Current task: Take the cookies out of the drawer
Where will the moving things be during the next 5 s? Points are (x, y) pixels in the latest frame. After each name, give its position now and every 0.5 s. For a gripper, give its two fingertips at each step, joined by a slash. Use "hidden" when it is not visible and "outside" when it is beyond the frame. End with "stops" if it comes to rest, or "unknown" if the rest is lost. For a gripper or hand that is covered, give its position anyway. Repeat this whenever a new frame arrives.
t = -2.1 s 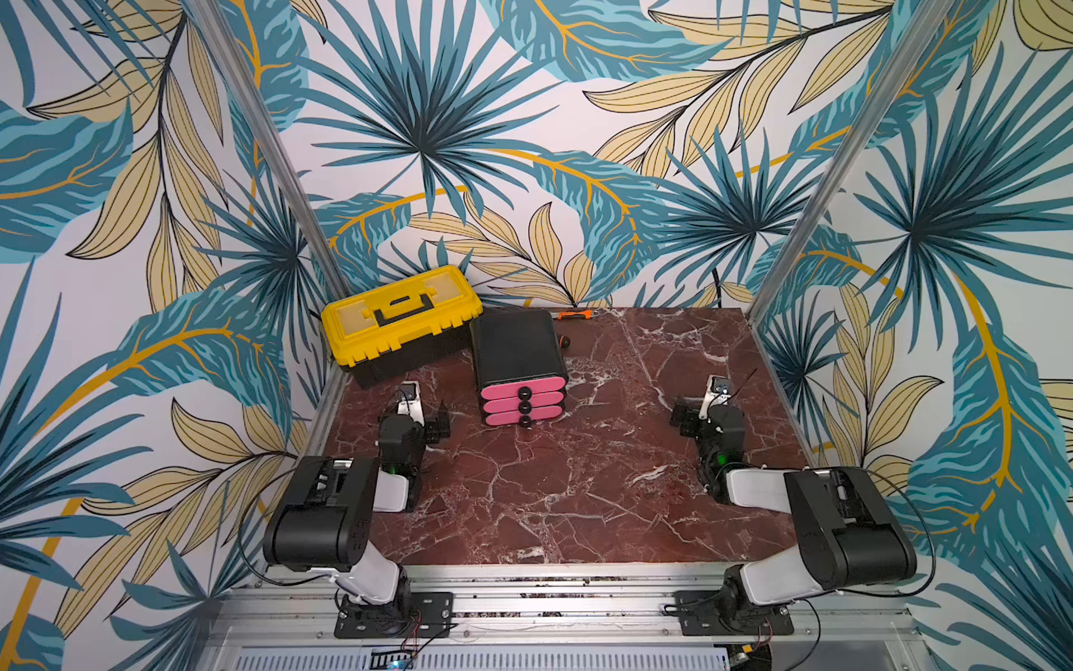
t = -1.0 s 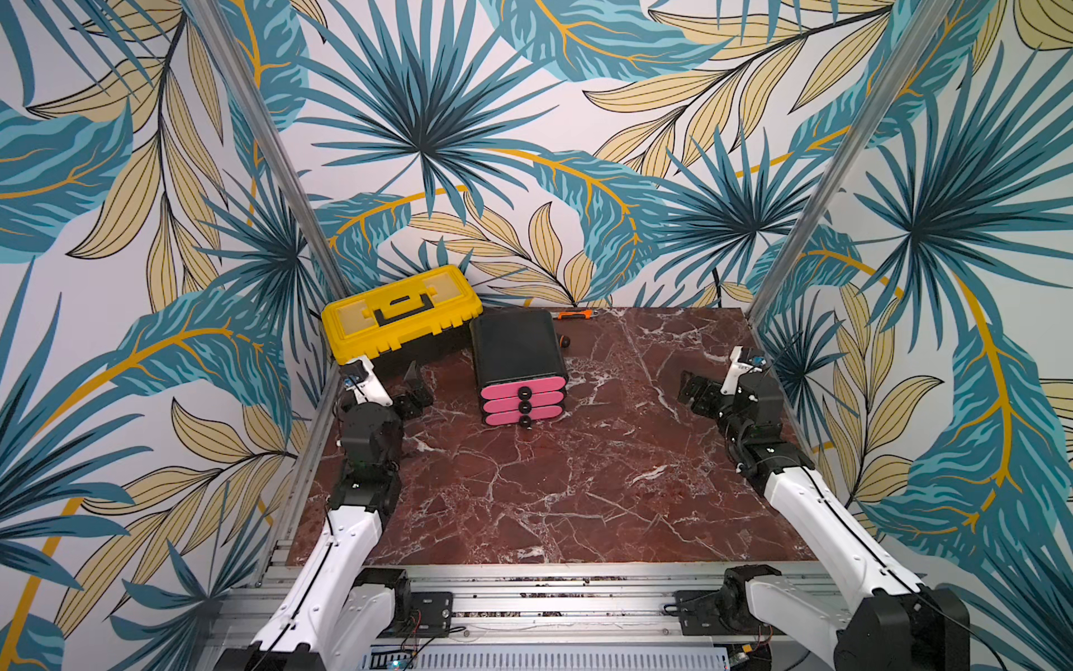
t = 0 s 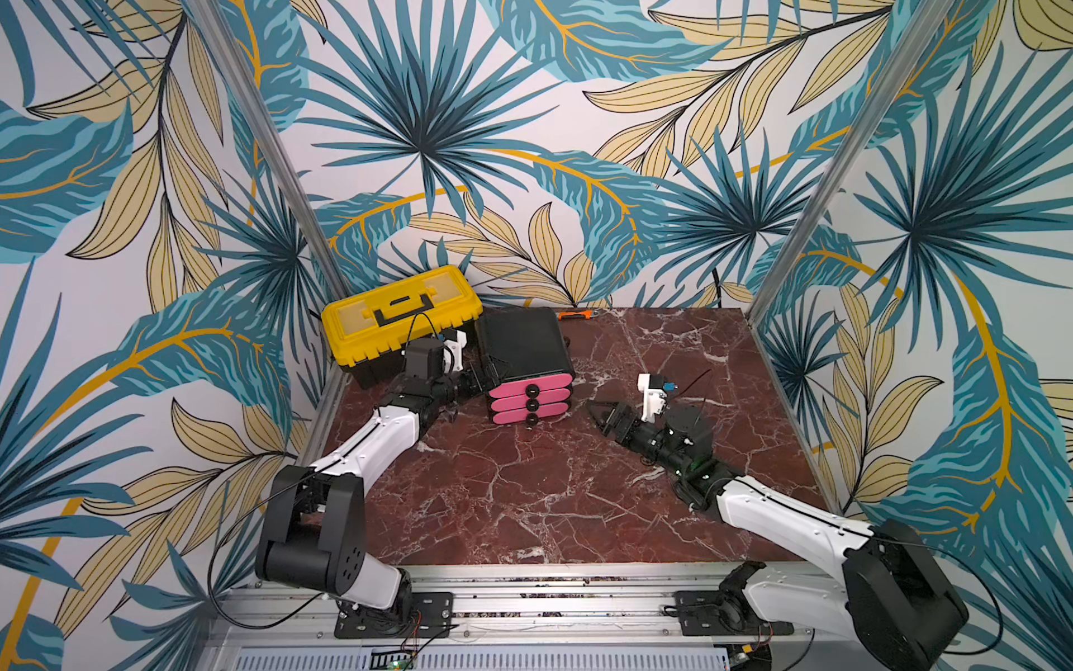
pink drawer: (525, 354) (528, 354) (528, 354) (527, 354) (527, 358) (529, 372) (536, 393) (540, 405) (543, 413) stops
white cookie packet: hidden hidden hidden hidden hidden (516, 390) (520, 408) (523, 422) (526, 431) stops
white cookie packet: hidden hidden hidden hidden hidden (556, 381) (561, 396) (565, 408) (568, 418) hidden hidden
white cookie packet: hidden hidden hidden hidden hidden (538, 384) (543, 401) (546, 413) (548, 423) hidden hidden
left gripper: (485, 366)/(491, 388) (488, 366)/(495, 389) (493, 360)/(499, 383) (498, 350)/(504, 373) (500, 346)/(506, 369) (500, 348)/(506, 370) (500, 352)/(505, 374) (496, 353)/(501, 376) (489, 351)/(496, 377) (472, 416)/(481, 435) (467, 433)/(477, 450)
right gripper: (595, 423)/(590, 403) (549, 412)/(548, 394) (535, 405)/(535, 390) (532, 401)/(532, 388) (532, 404)/(533, 392) (535, 417)/(536, 405) (542, 438)/(544, 426) (546, 447)/(547, 431) (548, 448)/(547, 424) (520, 429)/(524, 411) (512, 419)/(517, 406)

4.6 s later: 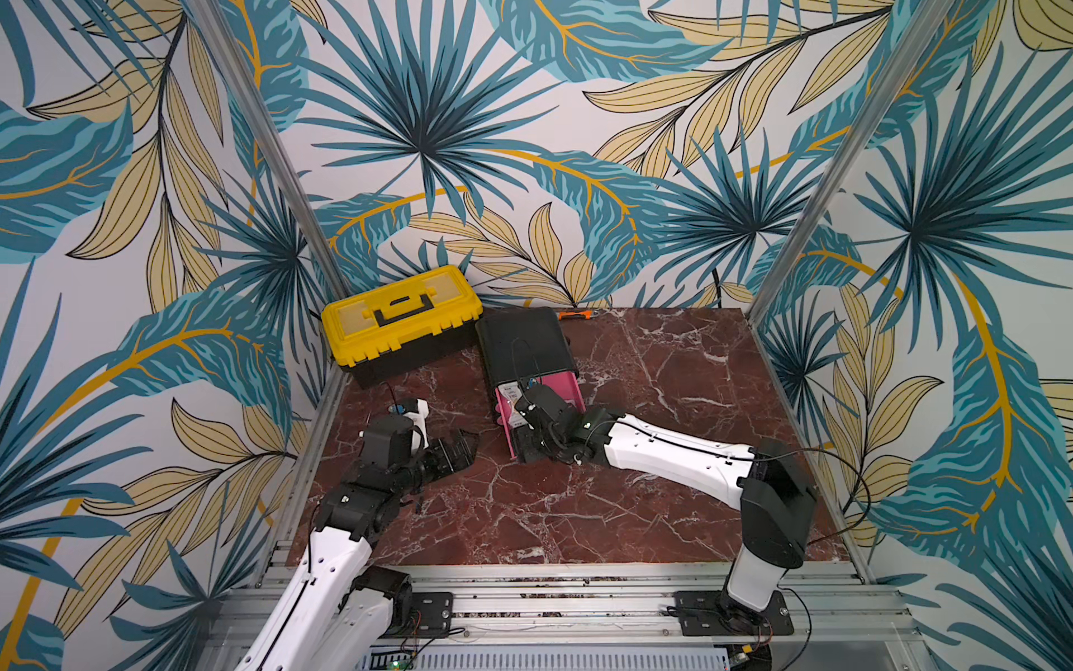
white cookie packet: (515, 401) (515, 402) (519, 406) (555, 408) (607, 411) (615, 423) (604, 423) (602, 423) (602, 423) hidden hidden
left gripper: (468, 433)/(478, 450) (467, 433)/(477, 450) (468, 425)/(479, 444) (497, 411)/(507, 431) (541, 407)/(546, 424) (536, 399)/(541, 418) (521, 399)/(526, 420) (520, 405)/(525, 426) (517, 411)/(523, 433) (507, 406)/(515, 428) (487, 418)/(496, 439)
right gripper: (513, 424)/(518, 408) (512, 417)/(517, 406) (519, 415)/(523, 406) (554, 416)/(557, 406) (598, 414)/(600, 405) (605, 420)/(609, 408) (598, 414)/(602, 396) (599, 418)/(600, 397) (589, 437)/(588, 416) (550, 438)/(551, 420) (529, 441)/(532, 423)

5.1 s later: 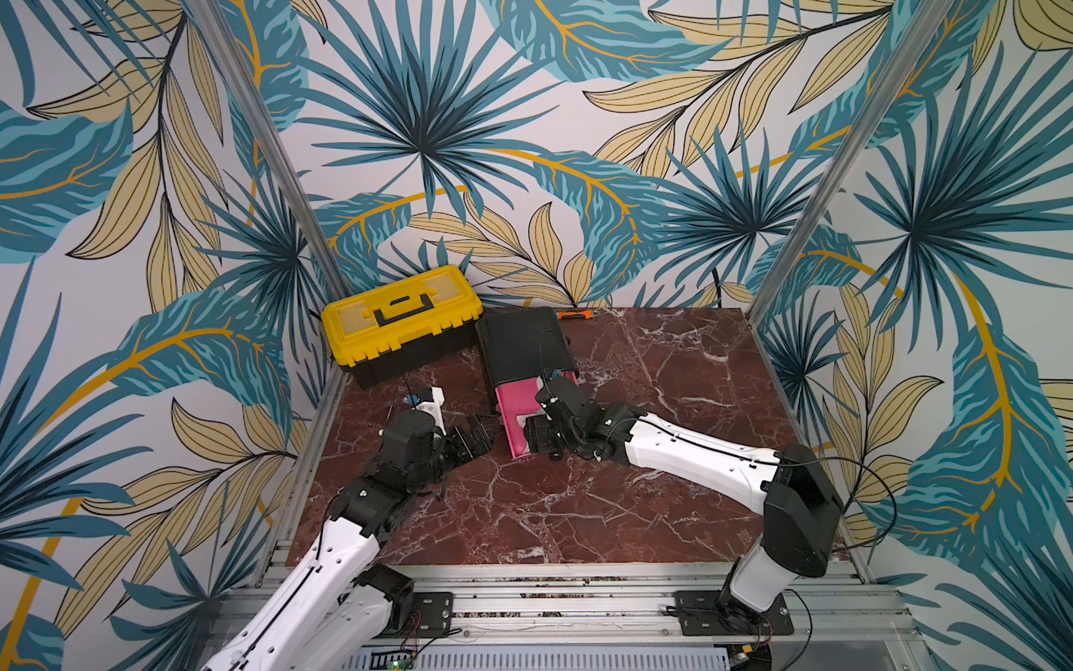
white cookie packet: (533, 433) (533, 433) (538, 418) (572, 397) (613, 413) (631, 423) (622, 422) (619, 421) hidden hidden hidden
left gripper: (485, 421)/(493, 443) (482, 426)/(490, 449) (491, 417)/(500, 438) (535, 398)/(540, 416) (559, 390)/(565, 410) (562, 379)/(567, 400) (536, 380)/(539, 402) (518, 399)/(524, 422) (509, 413)/(516, 435) (505, 420)/(512, 441) (506, 424)/(513, 444)
right gripper: (526, 441)/(530, 423) (525, 436)/(530, 425) (531, 424)/(535, 415) (563, 408)/(565, 398) (605, 416)/(608, 406) (626, 421)/(630, 411) (616, 422)/(618, 408) (617, 414)/(619, 395) (597, 421)/(599, 403) (569, 433)/(570, 416) (560, 431)/(563, 414)

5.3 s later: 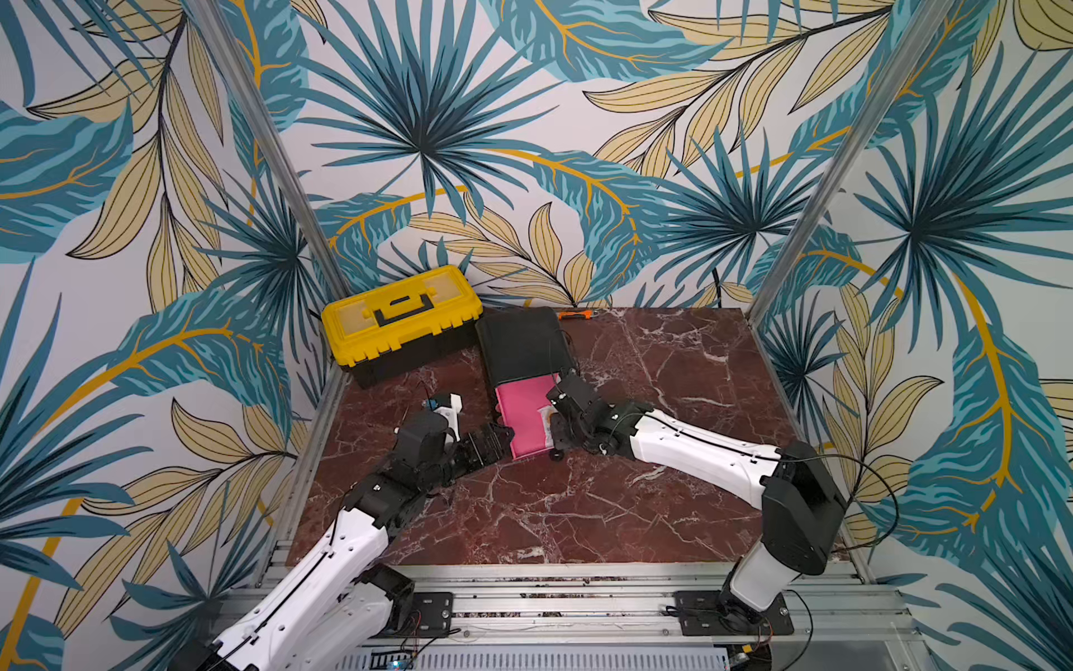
white cookie packet: (567, 421) (574, 418) (610, 411) (645, 421) (645, 422) (637, 421) (637, 421) (637, 421) (637, 421) hidden hidden
left gripper: (506, 426)/(513, 445) (532, 401)/(538, 420) (562, 396)/(568, 416) (574, 393)/(580, 413) (552, 399)/(556, 420) (525, 407)/(528, 429) (518, 410)/(522, 433) (509, 411)/(513, 436) (491, 414)/(498, 437) (477, 429)/(486, 449) (473, 434)/(483, 455)
right gripper: (557, 431)/(562, 416) (566, 427)/(569, 417) (604, 426)/(605, 416) (637, 430)/(640, 420) (635, 426)/(639, 416) (626, 421)/(630, 411) (625, 422)/(628, 407) (626, 421)/(627, 401) (605, 428)/(604, 409) (566, 437)/(568, 418) (542, 433)/(546, 415)

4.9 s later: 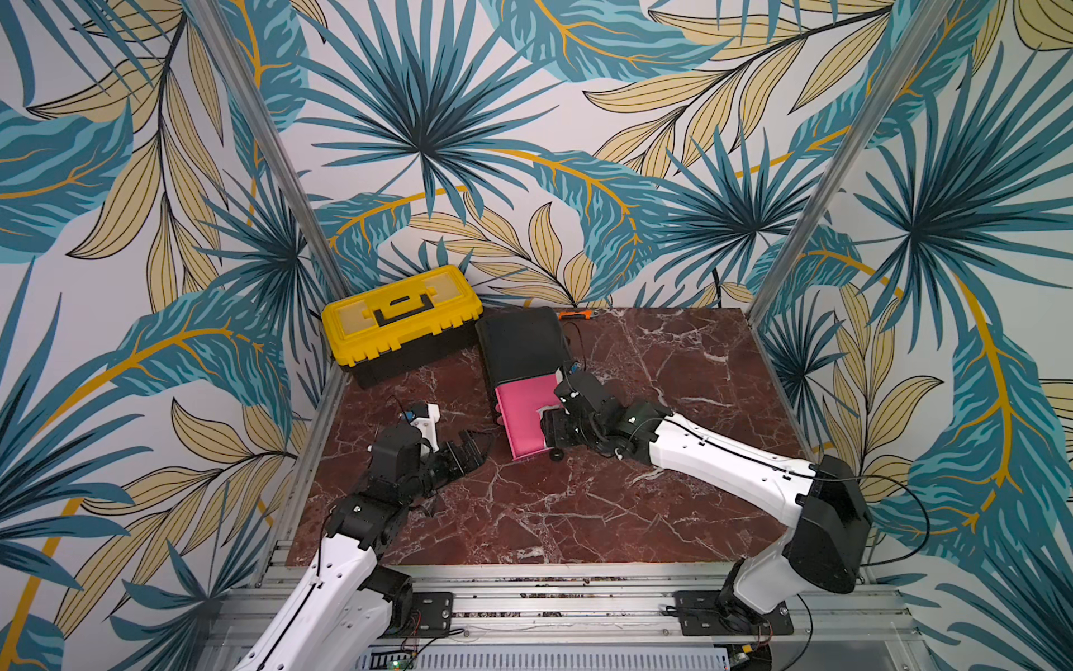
white cookie packet: (552, 424) (550, 425) (548, 426) (548, 426) (558, 411) (636, 411) (658, 418) (659, 424) hidden (659, 424) (659, 424)
left gripper: (473, 433)/(483, 455) (474, 437)/(485, 455) (476, 441)/(486, 456) (473, 434)/(483, 451) (471, 416)/(485, 436) (524, 393)/(532, 412) (523, 388)/(529, 409) (507, 382)/(514, 406) (497, 369)/(507, 393) (501, 354)/(510, 376) (507, 347)/(513, 369)
right gripper: (543, 433)/(547, 414) (539, 432)/(543, 417) (535, 431)/(540, 419) (535, 431)/(540, 421) (548, 416)/(552, 406) (625, 411)/(628, 401) (646, 417)/(651, 406) (642, 425)/(646, 411) (630, 429)/(631, 411) (624, 461)/(622, 443) (605, 471)/(602, 455)

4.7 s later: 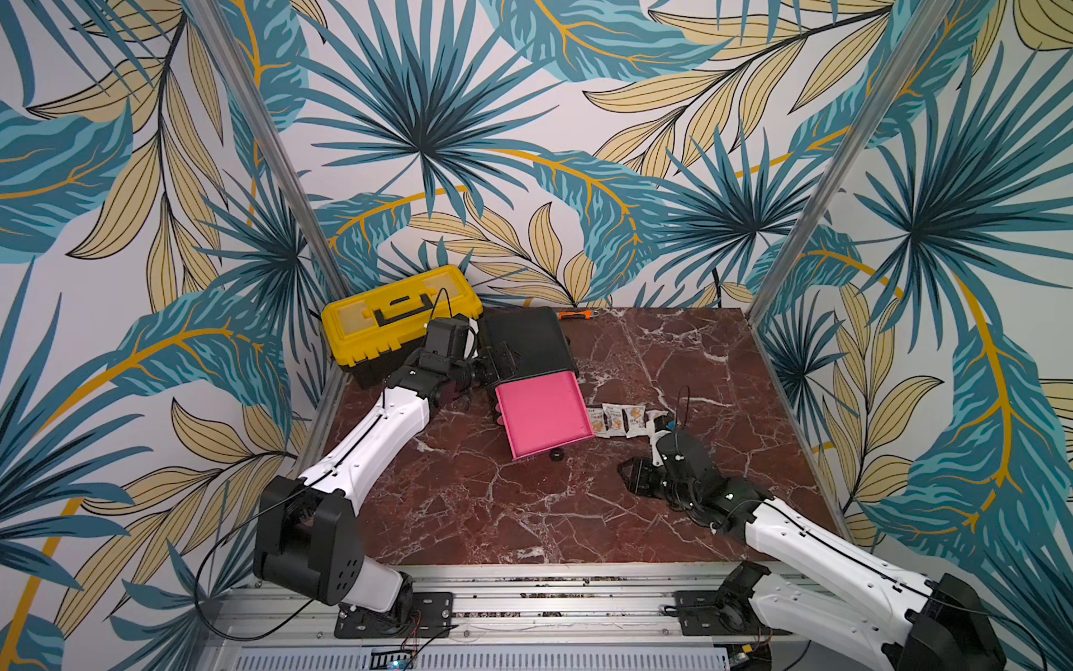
pink drawer: (543, 414) (542, 413) (540, 410) (535, 396) (531, 385) (529, 378) (526, 371) (519, 353) stops
right gripper: (624, 481)/(620, 465) (593, 464)/(590, 449) (568, 445)/(566, 431) (564, 420)/(561, 405) (559, 408)/(556, 391) (551, 414)/(549, 397) (543, 419)/(543, 403) (536, 403)/(535, 387) (540, 403)/(536, 384) (537, 414)/(535, 397) (535, 418)/(535, 404)

